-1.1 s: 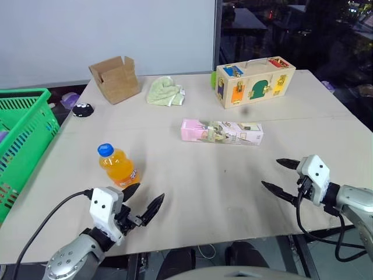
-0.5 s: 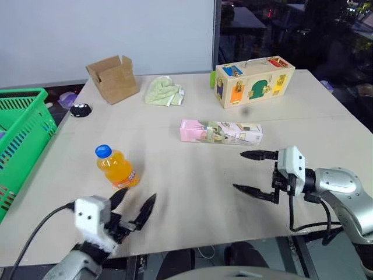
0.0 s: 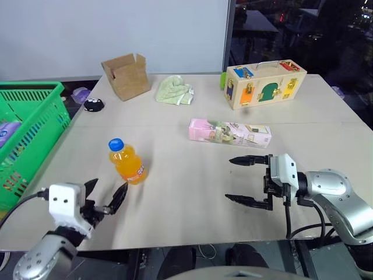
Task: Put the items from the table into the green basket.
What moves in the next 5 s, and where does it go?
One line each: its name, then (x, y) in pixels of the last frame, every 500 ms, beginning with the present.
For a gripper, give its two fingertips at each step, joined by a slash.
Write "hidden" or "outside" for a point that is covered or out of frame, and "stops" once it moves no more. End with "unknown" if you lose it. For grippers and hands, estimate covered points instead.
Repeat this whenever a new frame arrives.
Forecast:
orange soda bottle with blue cap: (128, 162) (125, 162) (103, 144) hidden hidden (8, 158) (8, 160) (15, 161) (19, 161) stops
pink doll box: (230, 134) (228, 133) (228, 133) (228, 133) hidden (223, 132) (225, 132) (230, 132) (230, 133) (203, 135) (168, 137)
left gripper: (98, 178)/(128, 182) (114, 164)/(141, 169) (99, 149)/(124, 148) outside outside (143, 129)/(164, 141) (151, 140)/(172, 156) (163, 155)/(183, 178) (163, 154)/(184, 173) (164, 148)/(186, 157) (166, 140)/(187, 139)
right gripper: (228, 160)/(225, 195) (226, 157)/(222, 194) (223, 142)/(217, 176) (176, 108)/(165, 141) (148, 99)/(136, 135) (196, 105)/(183, 132) (227, 116)/(219, 135) (231, 124)/(228, 141) (233, 126)/(232, 141) (215, 134)/(211, 148) (189, 144)/(181, 161)

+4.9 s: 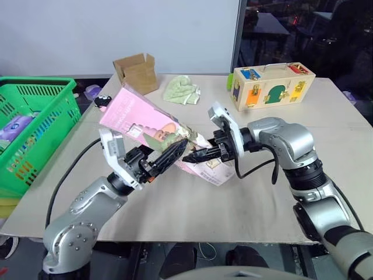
orange soda bottle with blue cap: (22, 160) (21, 160) (20, 160) (20, 160) (22, 160) (28, 155) (36, 148) (37, 147) (31, 151) (25, 156) (19, 162)
pink doll box: (167, 137) (171, 139) (174, 140) (147, 134) (47, 99) hidden hidden hidden (23, 127) (19, 133) (13, 139)
left gripper: (166, 140)/(188, 139) (168, 138)/(187, 136) (169, 135)/(186, 133) (146, 128)/(160, 127) (26, 85)/(41, 80) outside outside outside outside (61, 124)/(80, 131) (142, 138)/(166, 148)
right gripper: (189, 143)/(182, 160) (187, 147)/(180, 165) (184, 151)/(177, 170) (195, 135)/(192, 151) (173, 115)/(167, 141) (158, 107)/(150, 136) (155, 106)/(146, 134) (156, 107)/(147, 135) (157, 108)/(148, 136) (211, 121)/(197, 143) (277, 138)/(258, 153)

